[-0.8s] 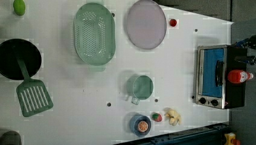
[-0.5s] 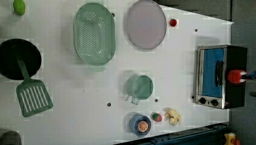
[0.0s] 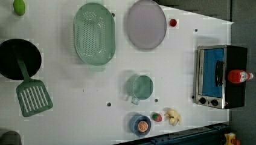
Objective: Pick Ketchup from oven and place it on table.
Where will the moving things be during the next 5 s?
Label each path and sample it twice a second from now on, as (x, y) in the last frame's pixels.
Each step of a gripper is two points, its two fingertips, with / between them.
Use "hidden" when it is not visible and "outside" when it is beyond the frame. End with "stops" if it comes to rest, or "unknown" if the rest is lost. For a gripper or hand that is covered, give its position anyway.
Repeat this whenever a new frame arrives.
red ketchup bottle: (239, 76) (239, 76) (239, 76) (239, 77) (243, 78) (229, 61) (200, 51) (186, 67) (177, 69) (172, 70) (172, 70)
black robot gripper: outside outside (245, 68)/(245, 86) (243, 69)/(242, 85) (245, 70)/(245, 85) (225, 56)/(232, 71) (190, 51)/(204, 64) (176, 67)/(189, 78) (171, 67)/(179, 80) (178, 59)/(185, 74) outside

